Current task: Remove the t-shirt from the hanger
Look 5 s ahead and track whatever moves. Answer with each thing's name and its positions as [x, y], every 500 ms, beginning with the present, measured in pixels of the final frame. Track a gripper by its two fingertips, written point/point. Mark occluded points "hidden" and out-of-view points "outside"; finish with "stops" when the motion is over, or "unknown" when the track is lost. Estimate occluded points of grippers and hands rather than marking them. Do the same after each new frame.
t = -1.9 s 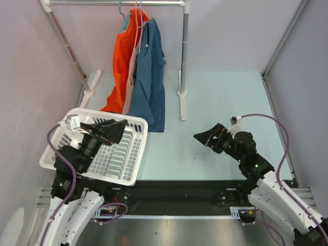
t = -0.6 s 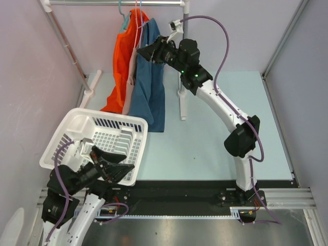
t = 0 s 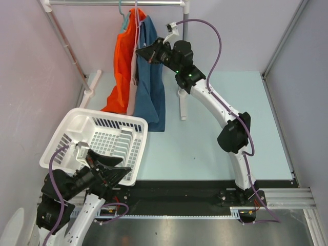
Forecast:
blue t-shirt: [150, 81] [152, 81] [167, 112] [180, 129] [181, 137] [180, 138] [179, 136] [181, 131] [181, 131] [182, 131] [184, 130]
light blue wire hanger: [140, 37] [145, 36] [171, 88] [186, 105] [187, 108] [188, 105] [189, 99] [186, 87] [185, 82] [184, 86] [185, 88]
pink printed t-shirt: [134, 77] [135, 77] [147, 76] [150, 77] [151, 79] stops
robot's left gripper: [123, 158]/[130, 166] [124, 157]/[131, 164] [133, 148]/[139, 152] [161, 128]/[168, 133] [179, 106]/[189, 111] [188, 93]/[198, 98] [196, 90]/[196, 90] [187, 71]/[187, 71] [187, 67]/[187, 67] [181, 63]/[181, 63] [173, 54]/[173, 54]
robot's right gripper: [138, 50]/[138, 50] [145, 50]/[145, 50] [173, 108]/[173, 108] [193, 132]/[193, 132] [192, 134]/[192, 134] [192, 134]/[192, 134] [193, 135]/[199, 131] [198, 146]/[205, 137] [191, 146]/[193, 143] [196, 150]/[196, 150] [208, 161]/[208, 161]

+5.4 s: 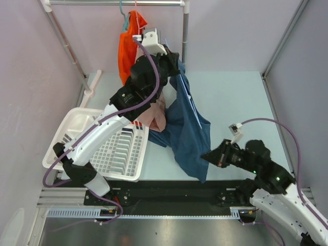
light blue wire hanger: [186, 90] [189, 101] [183, 105] [180, 107] [171, 114] [162, 118] [158, 104] [160, 69] [162, 46] [166, 40] [170, 37]
robot's left gripper: [177, 53]/[177, 53] [185, 67]/[185, 67] [183, 73]/[183, 73] [180, 75]/[180, 75] [171, 87]/[171, 87] [164, 88]/[164, 88] [146, 81]/[157, 81] [109, 95]/[123, 98] [135, 136]/[144, 142] [142, 145]/[150, 152] [148, 147]/[155, 154]
robot's right gripper: [202, 156]/[202, 156] [197, 136]/[198, 137] [205, 142]/[220, 142] [189, 140]/[199, 132] [161, 135]/[171, 129] [151, 127]/[156, 124] [148, 120]/[148, 120] [152, 87]/[152, 87] [153, 51]/[153, 51] [160, 41]/[160, 41] [162, 40]/[162, 40]

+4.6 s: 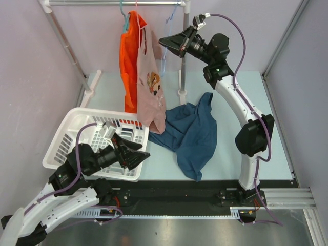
blue t-shirt: [190, 134] [190, 134] [190, 134] [190, 134] [190, 134] [189, 138] [185, 150] [158, 130] [101, 106] [102, 130] [112, 146]
light blue wire hanger: [168, 39] [171, 37] [174, 39] [179, 41] [178, 41] [181, 40] [180, 41] stops
robot's left gripper: [143, 145]/[150, 153] [150, 147]/[157, 155] [158, 145]/[168, 153] [180, 142]/[195, 152] [183, 130]/[196, 140] [184, 130]/[190, 135] [194, 157]/[194, 157] [162, 120]/[162, 120] [79, 89]/[79, 89] [102, 115]/[102, 115] [100, 91]/[119, 88]
robot's right gripper: [160, 40]/[160, 40] [162, 41]/[162, 41] [163, 48]/[167, 57] [212, 78]/[227, 84] [215, 127]/[229, 131] [217, 138]/[231, 141] [218, 139]/[232, 143] [220, 138]/[234, 142] [220, 136]/[233, 140] [218, 136]/[232, 140] [217, 136]/[231, 140]

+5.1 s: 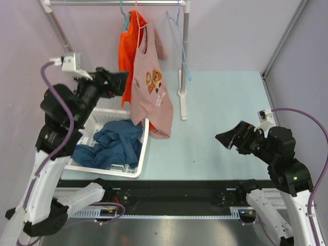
pink printed t-shirt: [151, 86] [151, 86] [151, 86] [152, 82] [144, 77] [146, 109] [155, 129] [161, 135] [161, 135] [163, 135] [166, 134]
pink wire hanger: [141, 38] [141, 38] [141, 38] [142, 34] [125, 34] [137, 79] [163, 115] [186, 130] [187, 131] [189, 133] [195, 134]
robot's left gripper: [111, 72]/[129, 71] [138, 45]/[153, 44] [139, 50]/[151, 48] [145, 48]/[145, 48] [130, 53]/[130, 53] [137, 100]/[137, 100] [169, 139]/[169, 139] [182, 147]/[183, 147] [184, 147]/[184, 147] [184, 148]/[184, 148] [177, 145]/[184, 150]
robot's right gripper: [217, 135]/[230, 139] [217, 136]/[231, 139] [218, 136]/[231, 140] [218, 136]/[232, 140] [218, 136]/[231, 140] [214, 137]/[227, 141] [211, 137]/[223, 139] [196, 128]/[206, 127] [186, 127]/[197, 125] [187, 119]/[197, 117] [199, 118]/[199, 118]

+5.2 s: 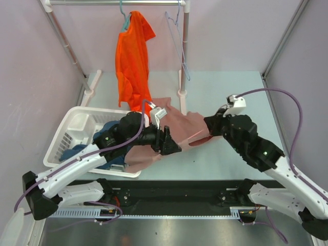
pink printed t-shirt: [167, 133] [175, 135] [183, 138] [187, 145] [189, 146] [187, 141] [175, 132] [130, 109] [122, 135] [111, 134] [118, 138]
pink wire hanger: [197, 134] [205, 131] [210, 128] [217, 130] [238, 141] [245, 148] [247, 148] [241, 148] [236, 147] [233, 147] [229, 147]
robot's left gripper: [173, 144]/[181, 149] [170, 153]/[170, 153] [140, 130]/[140, 130] [173, 136]/[173, 136] [181, 141]/[196, 147] [190, 151]/[199, 158] [176, 121]/[176, 121] [101, 92]/[101, 92] [76, 131]/[76, 131] [63, 119]/[63, 119] [97, 131]/[115, 126]
robot's right gripper: [207, 118]/[207, 118] [229, 115]/[229, 115] [247, 119]/[247, 119] [197, 113]/[197, 113] [265, 117]/[265, 117] [255, 129]/[255, 129] [255, 130]/[255, 130] [249, 130]/[249, 130] [245, 129]/[245, 129] [243, 129]/[243, 129] [238, 129]/[238, 129]

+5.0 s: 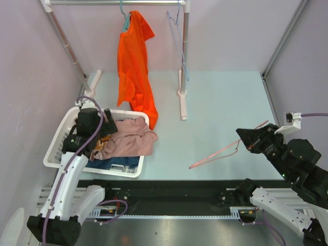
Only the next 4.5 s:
pink printed t-shirt: [118, 138] [114, 137] [109, 139] stops
pink wire hanger: [229, 147] [223, 147] [219, 149] [206, 161] [206, 163] [207, 158] [182, 132] [153, 104] [147, 49] [156, 39]
robot's left gripper: [96, 131]/[114, 125] [130, 140]/[132, 140] [105, 133]/[118, 126] [175, 141]/[181, 149] [191, 155]/[203, 172] [191, 166]/[192, 167] [159, 150]/[159, 150] [140, 132]/[140, 132] [141, 62]/[141, 62] [152, 57]/[152, 57]
robot's right gripper: [238, 129]/[238, 129] [232, 128]/[232, 128] [227, 130]/[227, 130] [205, 138]/[205, 138] [211, 136]/[211, 136] [218, 134]/[219, 134] [222, 129]/[240, 131] [240, 127]/[258, 131] [247, 128]/[263, 133] [252, 130]/[268, 135]

